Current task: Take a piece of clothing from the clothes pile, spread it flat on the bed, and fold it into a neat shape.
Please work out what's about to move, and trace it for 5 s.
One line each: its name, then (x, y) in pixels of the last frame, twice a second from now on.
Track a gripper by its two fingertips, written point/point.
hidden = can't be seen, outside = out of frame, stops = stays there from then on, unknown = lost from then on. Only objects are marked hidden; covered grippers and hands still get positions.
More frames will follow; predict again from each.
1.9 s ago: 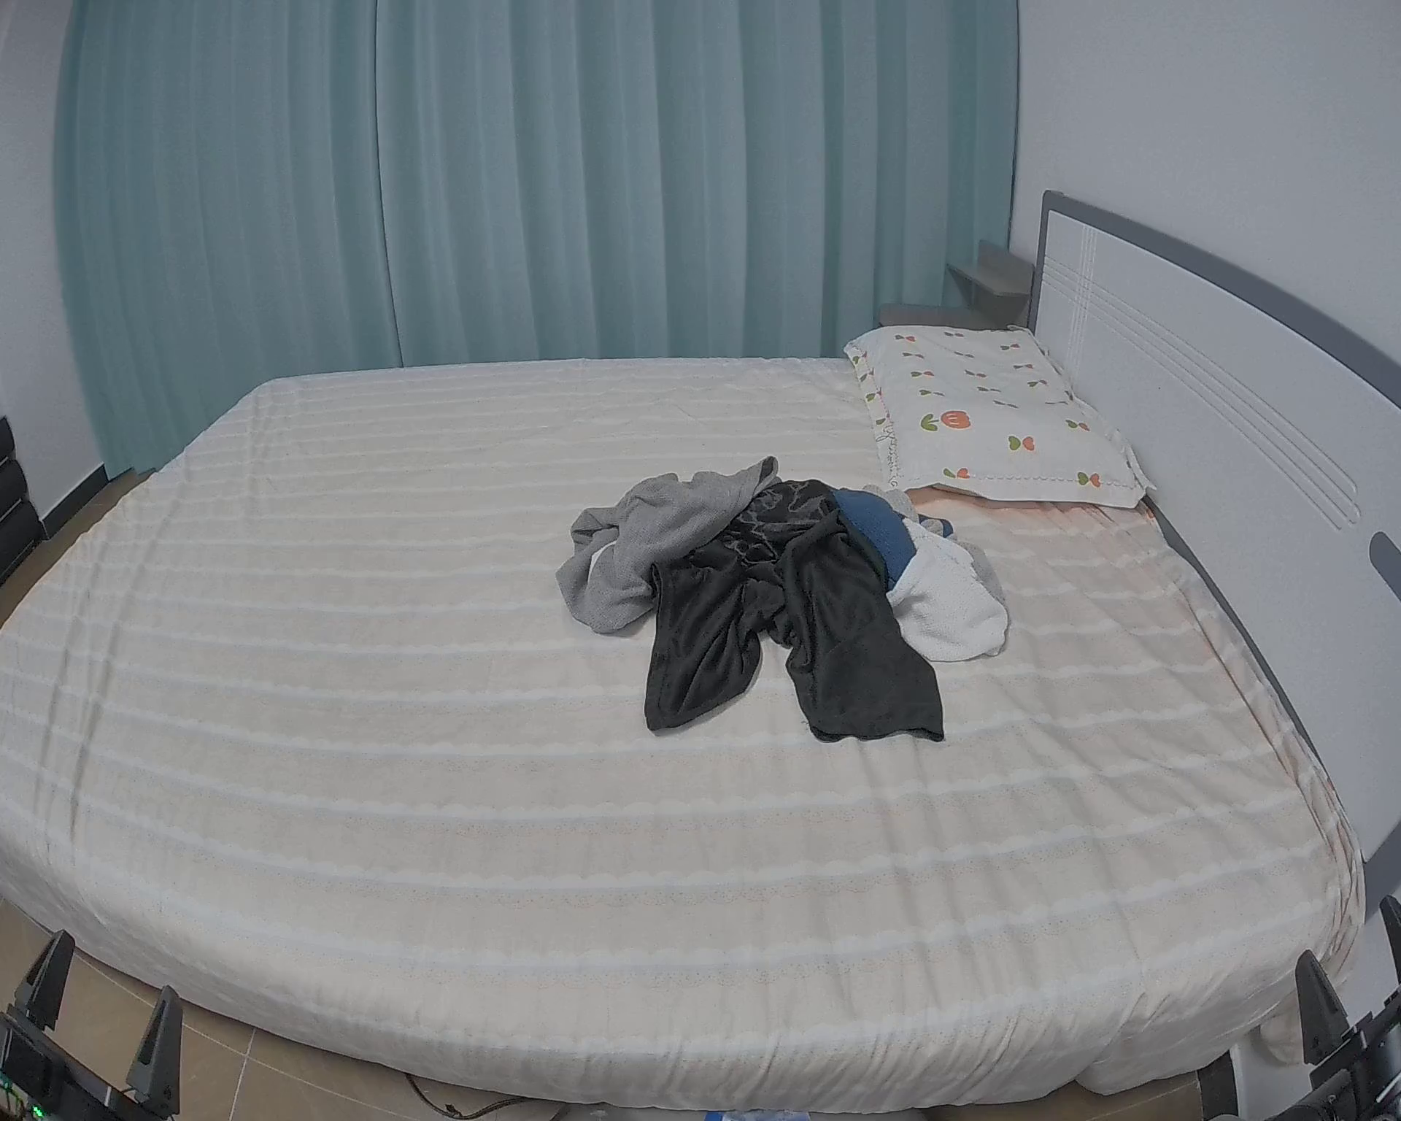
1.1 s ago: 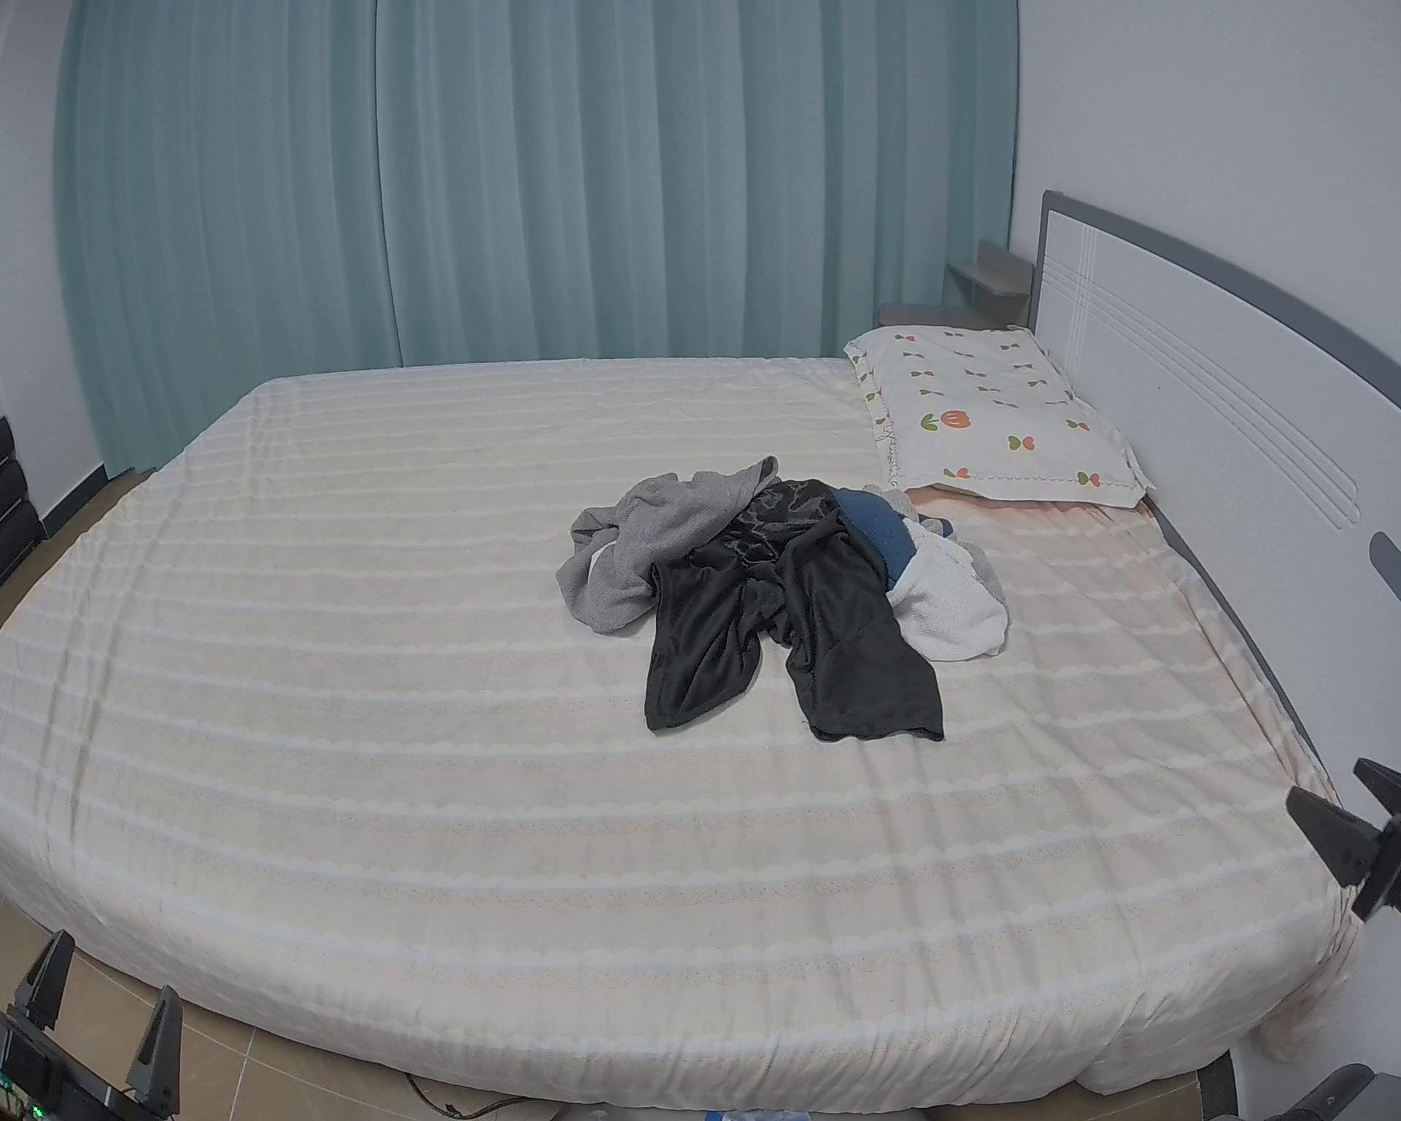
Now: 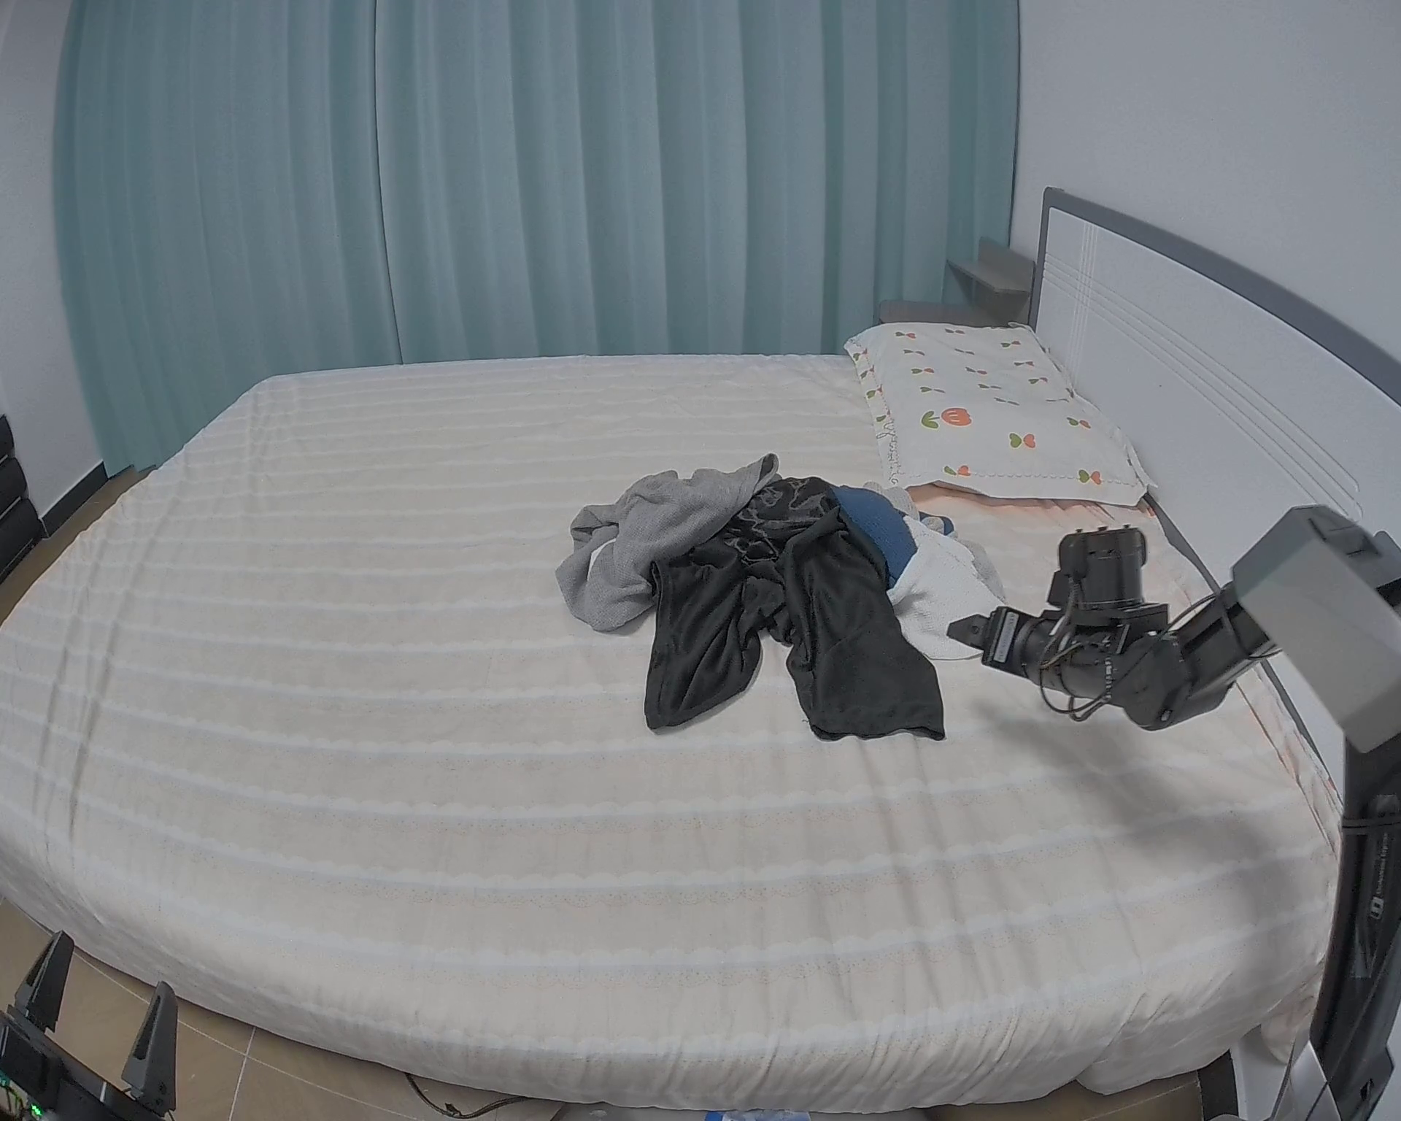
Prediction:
black T-shirt: (792, 626) (792, 626) (790, 626) (783, 619) (778, 613) (775, 602) (813, 611) (849, 604) (861, 599) (870, 596) (875, 602)
robot's left gripper: (71, 937)/(167, 987) (70, 938)/(166, 986) (69, 938)/(163, 985) (69, 938)/(163, 984) (70, 938)/(165, 986) outside/(42, 855) (200, 765)/(297, 814) (450, 796)/(571, 832) (600, 755)/(722, 760) (676, 718)/(785, 713) (646, 710)/(743, 700)
robot's right gripper: (954, 622)/(1030, 650) (880, 661)/(954, 685) (894, 688)/(898, 689) (892, 650)/(896, 652) (897, 592)/(900, 595) (917, 522)/(921, 526) (953, 413)/(957, 418) (963, 354)/(967, 360) (972, 344)/(976, 350) (993, 333)/(997, 339) (1018, 351)/(1021, 357)

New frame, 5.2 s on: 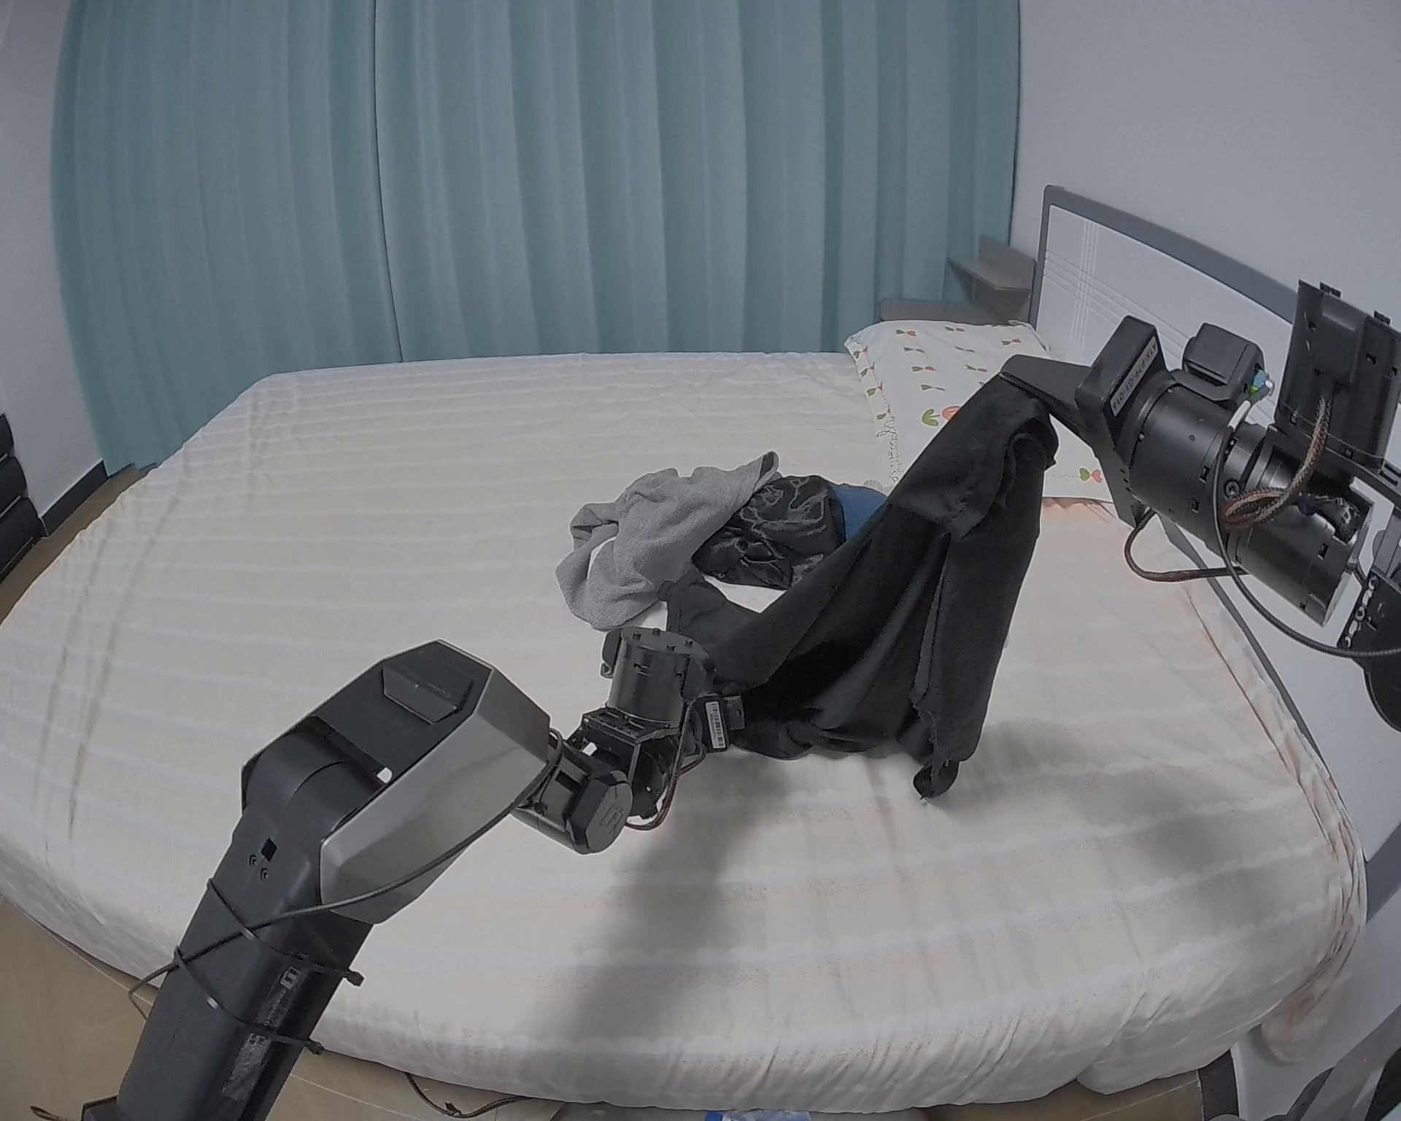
black T-shirt: (876, 606) (871, 634) (844, 661) (814, 637) (806, 720) (788, 740) (789, 722) (792, 718) (824, 726) (845, 726) (858, 731)
robot's left gripper: (637, 708)/(731, 696) (669, 724)/(675, 723) (606, 649)/(613, 647) (561, 560)/(568, 555) (605, 680)/(611, 676) (607, 750)/(613, 745) (603, 766)/(610, 761) (594, 742)/(601, 737) (594, 736)/(600, 730) (589, 728)/(596, 723) (579, 715)/(585, 710)
robot's right gripper: (1019, 354)/(1022, 360) (1016, 399)/(1019, 405) (1004, 472)/(1006, 477) (1044, 432)/(1046, 437) (968, 591)/(971, 595) (947, 636)/(950, 639) (943, 643)/(946, 647) (942, 645)/(946, 648) (952, 613)/(955, 617) (954, 601)/(958, 605) (957, 594)/(960, 598)

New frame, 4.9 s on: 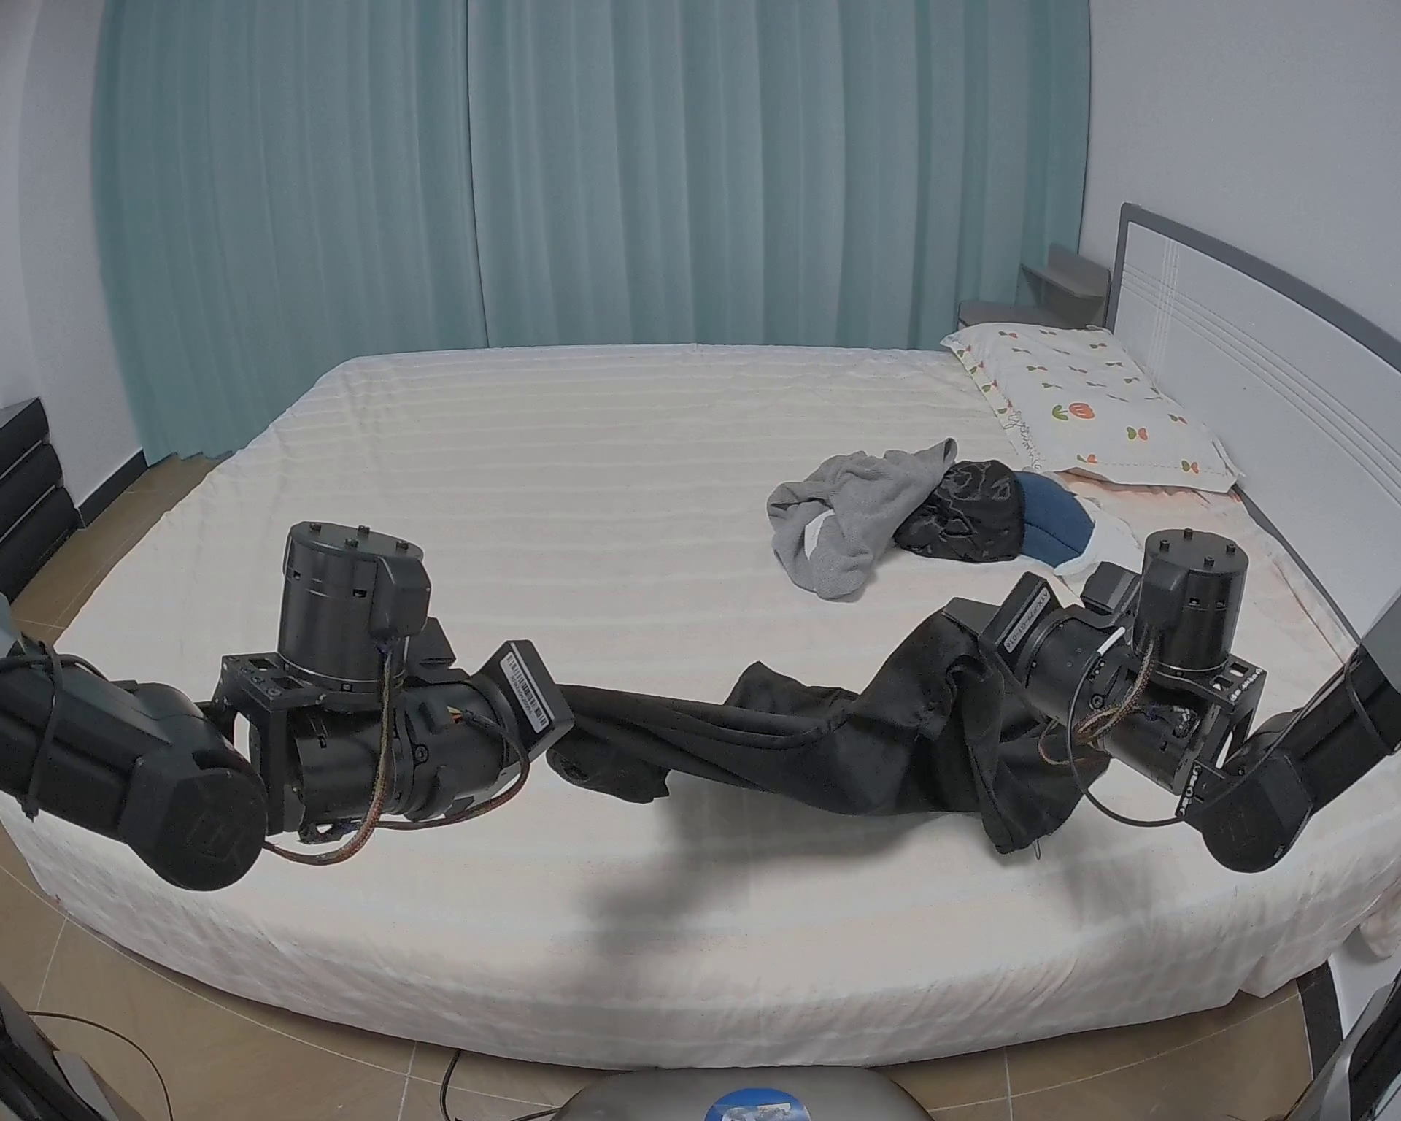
black T-shirt: (856, 731) (864, 733) (868, 741) (864, 747) (859, 753) (849, 747) (821, 701) (777, 587) (777, 669) (777, 751) (771, 801)
robot's left gripper: (582, 720)/(588, 715) (570, 704)/(576, 698) (569, 702)/(575, 696) (554, 705)/(561, 699) (550, 745)/(557, 740) (535, 760)/(541, 755) (460, 668)/(467, 661) (426, 431)/(433, 422) (514, 457)/(520, 450) (558, 565)/(564, 560) (575, 625)/(580, 620)
robot's right gripper: (956, 596)/(959, 600) (962, 587)/(966, 591) (962, 591)/(965, 595) (954, 605)/(957, 609) (962, 632)/(965, 636) (1008, 588)/(1011, 593) (1186, 421)/(1188, 428) (1227, 182)/(1229, 189) (1092, 281)/(1096, 287) (1026, 416)/(1029, 420) (980, 526)/(983, 530)

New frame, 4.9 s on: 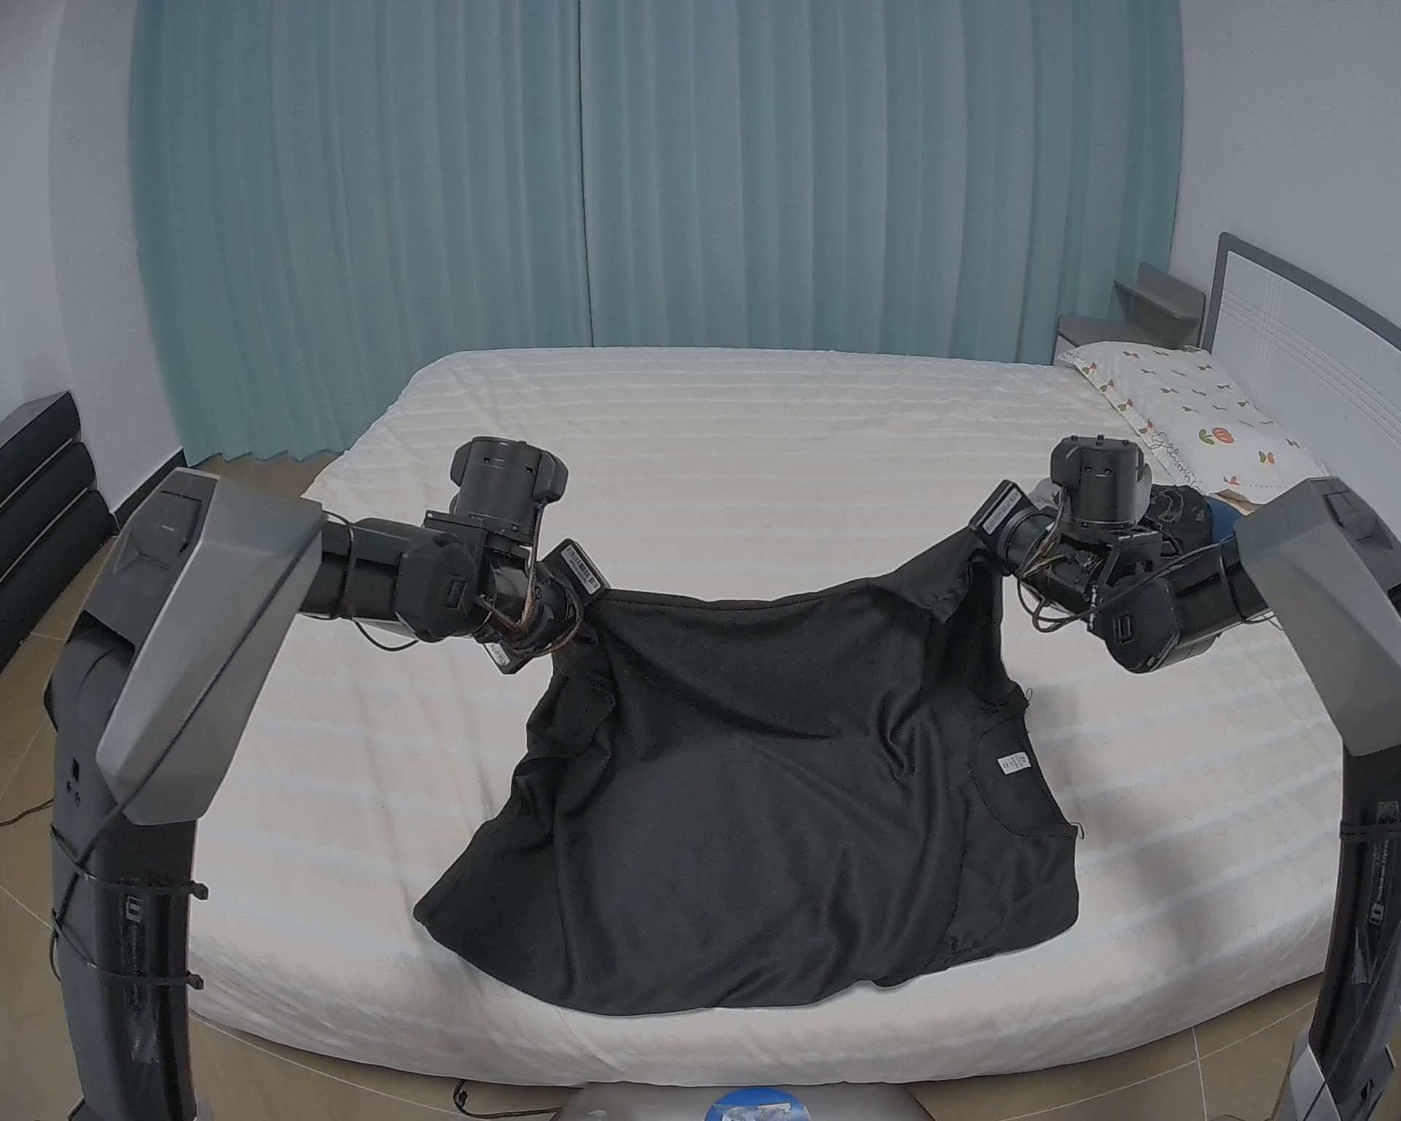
robot's left gripper: (573, 619)/(579, 614) (524, 665)/(593, 606) (488, 662)/(551, 600) (488, 702)/(543, 624) (465, 733)/(516, 648) (466, 738)/(503, 640) (466, 747)/(501, 649) (466, 754)/(502, 655) (470, 755)/(507, 657) (468, 767)/(506, 668) (463, 793)/(505, 690)
robot's right gripper: (987, 513)/(990, 517) (937, 546)/(992, 603) (964, 555)/(1012, 617) (953, 570)/(999, 638) (918, 599)/(968, 670) (889, 602)/(939, 672) (932, 629)/(938, 638) (946, 541)/(948, 545) (929, 561)/(958, 590) (948, 582)/(1000, 639) (1005, 648)/(1054, 723)

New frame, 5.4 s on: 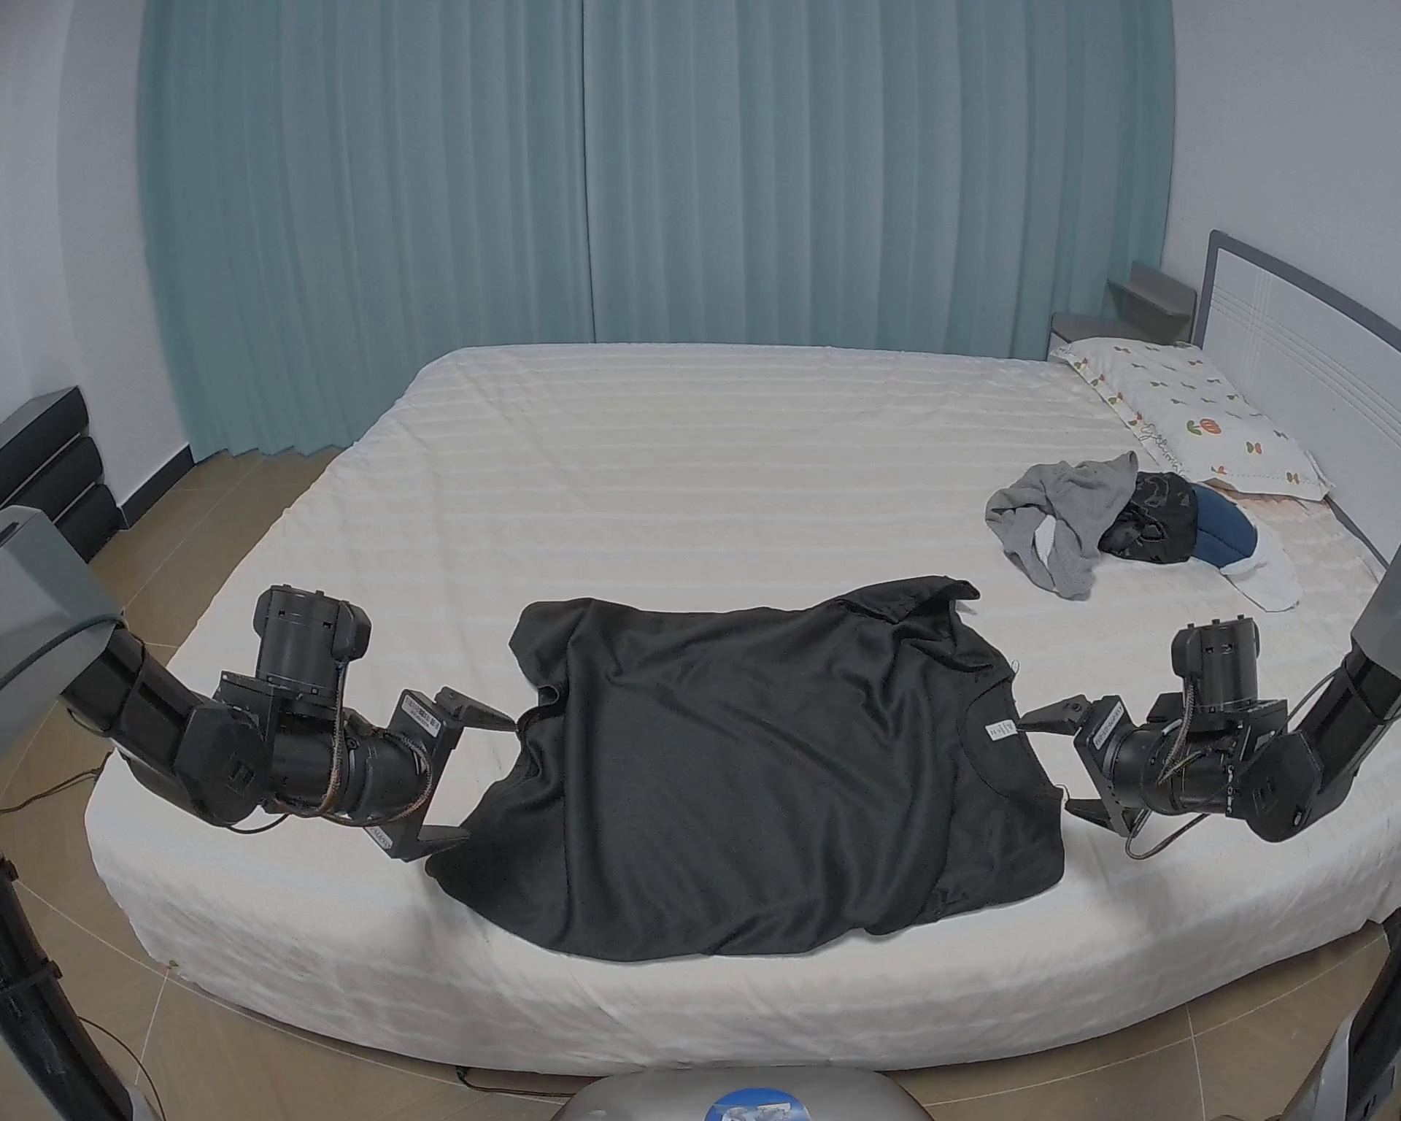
black T-shirt: (760, 773) (733, 763) (706, 753) (697, 756) (694, 762) (697, 762) (699, 753) (701, 731) (704, 709) (703, 690) (697, 681)
robot's left gripper: (467, 832)/(512, 728) (474, 844)/(520, 740) (467, 841)/(514, 737) (401, 844)/(460, 758) (376, 869)/(443, 802) (386, 851)/(421, 816) (384, 815)/(388, 811) (373, 796)/(377, 792) (346, 761)/(349, 756) (330, 732)/(332, 727) (333, 736)/(336, 731)
robot's right gripper: (1026, 714)/(1070, 793) (1023, 744)/(1066, 821) (1020, 752)/(1064, 828) (1006, 769)/(1053, 842) (1000, 779)/(1049, 851) (982, 786)/(1033, 856) (942, 787)/(997, 849) (969, 777)/(972, 780) (979, 663)/(981, 667) (968, 578)/(971, 582) (926, 582)/(948, 609)

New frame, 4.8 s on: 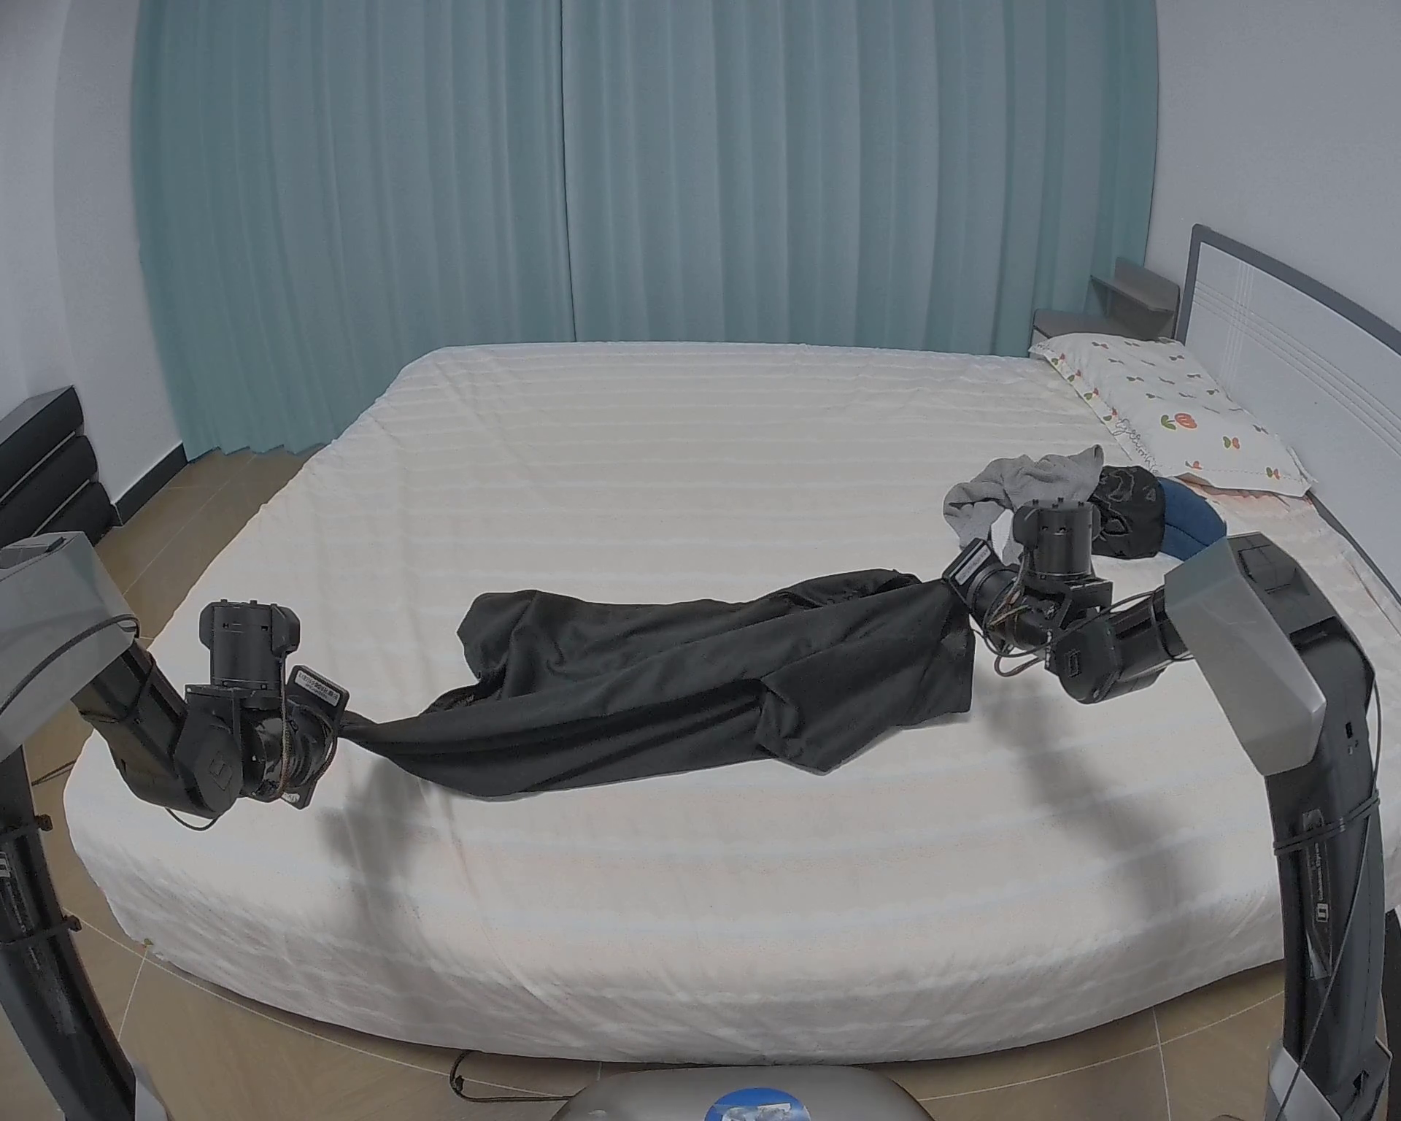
black T-shirt: (700, 681) (692, 682) (683, 683) (683, 683) (683, 683) (683, 683) (700, 698) (718, 764) (715, 784) stops
robot's left gripper: (331, 732)/(333, 727) (338, 740)/(341, 735) (348, 746)/(350, 740) (350, 749)/(352, 744) (350, 749)/(352, 743) (350, 749)/(352, 744) (348, 764)/(351, 759) (364, 867)/(369, 864) (369, 918)/(382, 913) (342, 912)/(426, 866) (356, 889)/(429, 828)
robot's right gripper: (952, 570)/(954, 573) (927, 562)/(976, 623) (894, 632)/(951, 691) (827, 681)/(890, 733) (806, 689)/(870, 738) (849, 715)/(853, 718) (927, 748)/(931, 751) (1010, 881)/(1015, 883) (1023, 938)/(1028, 940) (983, 878)/(1059, 902) (991, 847)/(1058, 869)

